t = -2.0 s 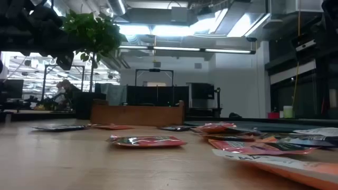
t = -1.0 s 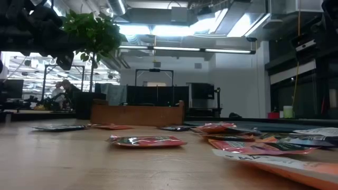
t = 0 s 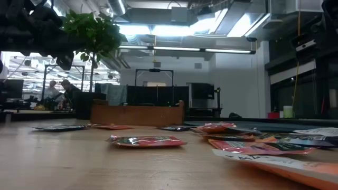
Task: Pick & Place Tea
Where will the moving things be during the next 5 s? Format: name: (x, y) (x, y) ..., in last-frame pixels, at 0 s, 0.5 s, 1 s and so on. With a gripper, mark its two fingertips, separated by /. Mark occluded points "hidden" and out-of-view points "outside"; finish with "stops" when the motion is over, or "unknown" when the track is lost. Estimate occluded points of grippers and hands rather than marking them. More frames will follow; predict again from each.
robot's left gripper: (87, 43)/(86, 42) (87, 43)/(86, 42) (87, 43)/(86, 42) (87, 43)/(86, 43) (87, 43)/(86, 43) (91, 46)/(90, 46) (90, 46)/(90, 46) (92, 47)/(92, 47) (94, 49)/(94, 49) (94, 51)/(94, 51) (106, 54)/(106, 54)
robot's right gripper: outside/(331, 9) outside/(331, 9) outside/(331, 9) outside/(331, 9) outside/(331, 9) outside/(331, 9) outside/(335, 6) (288, 28)/(277, 34) (288, 29)/(277, 35) (277, 34)/(270, 40) (265, 32)/(264, 33)

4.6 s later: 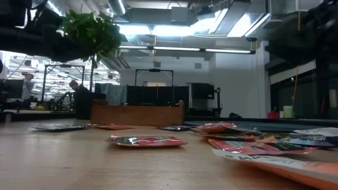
robot's left gripper: (95, 55)/(95, 55) (110, 55)/(110, 55) (123, 53)/(123, 53) (131, 70)/(131, 70) (147, 74)/(147, 74) (166, 82)/(166, 82) (165, 85)/(165, 85) (163, 84)/(163, 84) stops
robot's right gripper: (267, 42)/(264, 47) (264, 29)/(264, 29) (245, 38)/(245, 38) (239, 49)/(238, 50) (245, 65)/(244, 67) (252, 84)/(247, 91) (258, 109)/(252, 118) (249, 122)/(243, 126) (246, 130)/(240, 132) (245, 133)/(240, 134) (243, 134)/(243, 134)

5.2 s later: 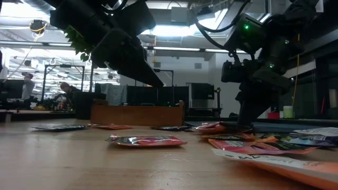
black tea packet: (235, 128) (236, 119) (229, 106) (212, 86) (195, 67) (187, 59) (185, 58) (184, 57) stops
robot's left gripper: (162, 86)/(162, 86) (162, 86)/(162, 86) (151, 72)/(151, 72) (127, 47)/(127, 47) (121, 42)/(121, 42) (143, 41)/(143, 40) (162, 42)/(165, 37) (172, 46)/(176, 41) (174, 44)/(178, 38) (179, 44)/(182, 39) (180, 44)/(181, 42)
robot's right gripper: (242, 134)/(242, 134) (243, 115)/(243, 115) (233, 79)/(233, 79) (215, 49)/(215, 49) (198, 47)/(198, 47) (190, 47)/(190, 47) (189, 47)/(189, 47) (189, 45)/(189, 45) stops

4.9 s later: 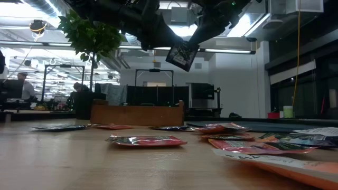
black tea packet: (182, 56) (182, 56) (177, 54) (158, 49) (133, 53) (123, 66) (119, 78) (119, 87) (119, 96) (118, 101) (118, 103)
robot's left gripper: (179, 44)/(181, 41) (180, 43)/(180, 43) (174, 42)/(174, 42) (153, 40)/(153, 40) (128, 42)/(128, 42) (118, 57)/(118, 57) (115, 70)/(115, 70) (116, 81)/(116, 81) (117, 89)/(117, 89) (116, 93)/(116, 93) (116, 94)/(116, 94)
robot's right gripper: (187, 43)/(187, 43) (187, 44)/(187, 44) (186, 41)/(184, 42) (188, 36)/(186, 38) (185, 55)/(185, 55) (191, 68)/(191, 68) (187, 60)/(186, 60) stops

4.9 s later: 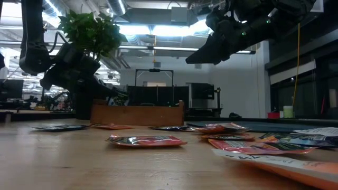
robot's left gripper: (116, 94)/(116, 94) (117, 95)/(116, 95) (118, 93)/(116, 92) (123, 86)/(122, 85) (126, 79)/(125, 78) (129, 83)/(128, 83) (127, 79)/(127, 79) (131, 89)/(130, 89) (125, 91)/(124, 91) (125, 90)/(124, 91) (124, 95)/(122, 96)
robot's right gripper: (185, 58)/(185, 58) (185, 58)/(185, 59) (185, 58)/(185, 59) (185, 58)/(185, 59) (186, 60)/(186, 60) (187, 60)/(187, 60) (190, 66)/(190, 66) (191, 69)/(191, 69) stops

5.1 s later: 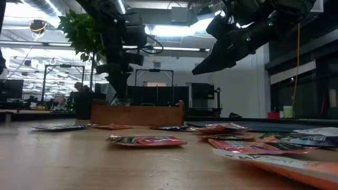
black tea packet: (120, 106) (119, 106) (119, 106) (120, 105) (121, 96) (122, 97) (123, 98) (123, 98) (121, 98) (124, 82) (121, 86)
robot's left gripper: (124, 96)/(122, 97) (120, 97)/(118, 97) (120, 97)/(118, 97) (119, 97)/(119, 97) (119, 88)/(119, 88) (120, 91)/(120, 91) (122, 91)/(122, 91) (119, 91)/(119, 91) (119, 91)/(119, 91) (121, 75)/(121, 75) (118, 81)/(118, 81)

